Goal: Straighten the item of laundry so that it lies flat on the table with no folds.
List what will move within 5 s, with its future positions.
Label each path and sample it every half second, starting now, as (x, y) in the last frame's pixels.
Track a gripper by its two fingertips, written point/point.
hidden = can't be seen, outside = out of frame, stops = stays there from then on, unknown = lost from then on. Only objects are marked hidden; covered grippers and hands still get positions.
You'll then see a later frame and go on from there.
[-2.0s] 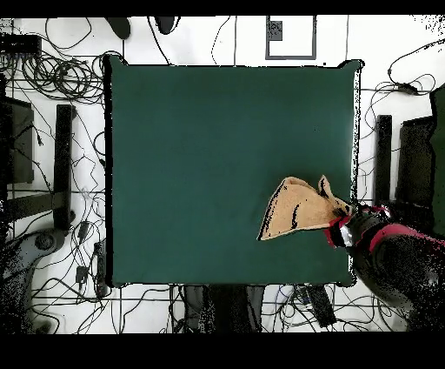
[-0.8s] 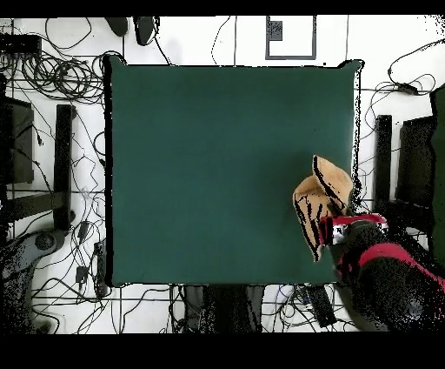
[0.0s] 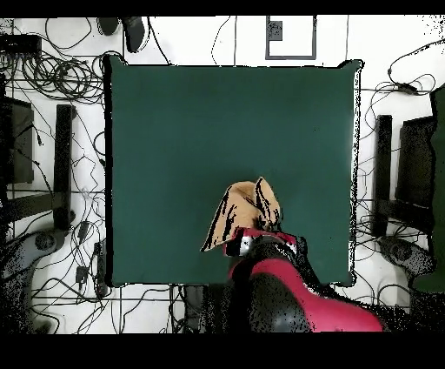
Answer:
tan towel: (244, 211) (224, 215) (273, 235) (308, 229) (307, 228) (303, 227) (288, 221) (271, 208) (247, 207) (210, 211) (171, 232)
robot gripper: (259, 220)/(264, 219) (229, 226)/(234, 226) (311, 227)/(315, 225) (344, 218)/(347, 216) (345, 206)/(347, 204) (336, 204)/(340, 202) (299, 202)/(302, 201) (249, 200)/(253, 199) (211, 209)/(215, 210) (168, 227)/(172, 229) (129, 251)/(133, 253)

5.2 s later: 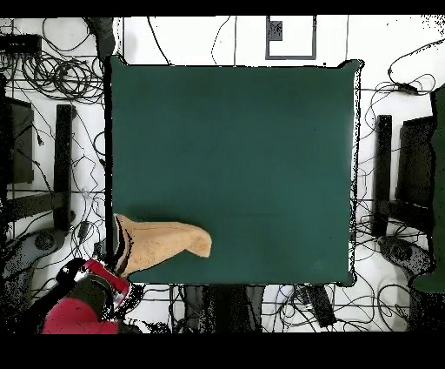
tan towel: (156, 242) (178, 225) (222, 209) (310, 217) (324, 216) (327, 210) (341, 203) (357, 196) (373, 187) (394, 174) (389, 171)
robot gripper: (115, 260)/(118, 263) (161, 244)/(164, 245) (233, 228)/(237, 227) (342, 230)/(345, 228) (362, 222)/(364, 219) (370, 211)/(371, 208) (385, 199)/(386, 196) (400, 190)/(400, 188) (416, 182)/(417, 179) (439, 171)/(439, 168) (430, 164)/(431, 162)

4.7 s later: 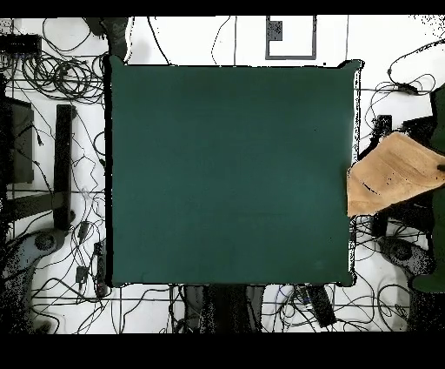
tan towel: (393, 173) (387, 169) (388, 167) (394, 164) (409, 149) (416, 152) (413, 175) (391, 192) (379, 202) (368, 203) (352, 201)
robot gripper: (437, 168)/(438, 166) (426, 162)/(426, 159) (430, 157)/(430, 154) (437, 155)/(437, 152) outside outside outside (437, 203)/(439, 200) (424, 212)/(427, 208) (411, 218)/(414, 214) (388, 218)/(390, 215)

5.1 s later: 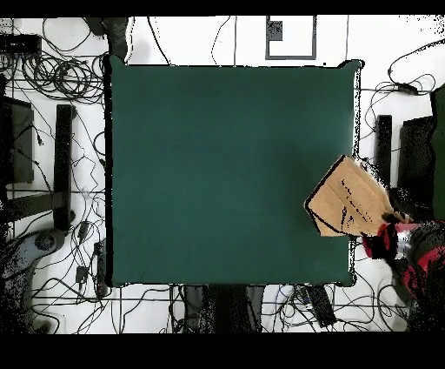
tan towel: (349, 200) (330, 199) (307, 206) (290, 202) (283, 198) (306, 197) (271, 178) (286, 178) (304, 176) (315, 171) (330, 155)
robot gripper: (382, 218)/(385, 214) (357, 217)/(361, 214) (330, 223)/(334, 220) (298, 222)/(302, 220) (300, 209)/(303, 207) (316, 189)/(321, 187) (275, 178)/(279, 176) (299, 176)/(303, 175) (322, 176)/(327, 174) (339, 173)/(343, 171) (355, 163)/(359, 162)

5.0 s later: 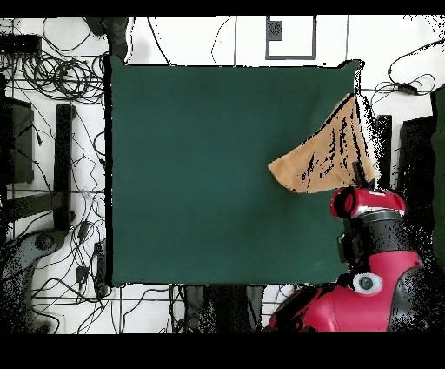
tan towel: (330, 155) (350, 159) (365, 151) (353, 160) (305, 190) (300, 211) (303, 214) (309, 218) (301, 215) (303, 204) (295, 191)
robot gripper: (355, 163)/(359, 162) (373, 157)/(378, 155) (393, 156)/(398, 155) (376, 162)/(381, 161) (330, 195)/(334, 193) (318, 216)/(323, 214) (320, 224)/(324, 221) (325, 228)/(329, 225) (323, 224)/(327, 221) (316, 213)/(320, 211) (319, 197)/(323, 194)

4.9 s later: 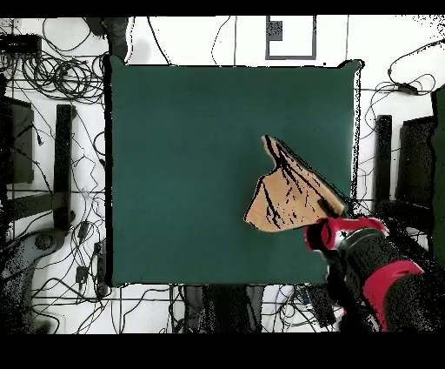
tan towel: (293, 193) (303, 182) (307, 172) (281, 164) (236, 218) (249, 235) (250, 243) (256, 248) (248, 251) (238, 253) (234, 254)
robot gripper: (319, 201)/(323, 198) (318, 181)/(322, 178) (316, 166)/(321, 163) (286, 178)/(291, 176) (249, 228)/(253, 227) (257, 261)/(261, 260) (267, 275)/(271, 274) (270, 282)/(274, 282) (258, 288)/(262, 289) (244, 293)/(249, 294) (236, 294)/(240, 296)

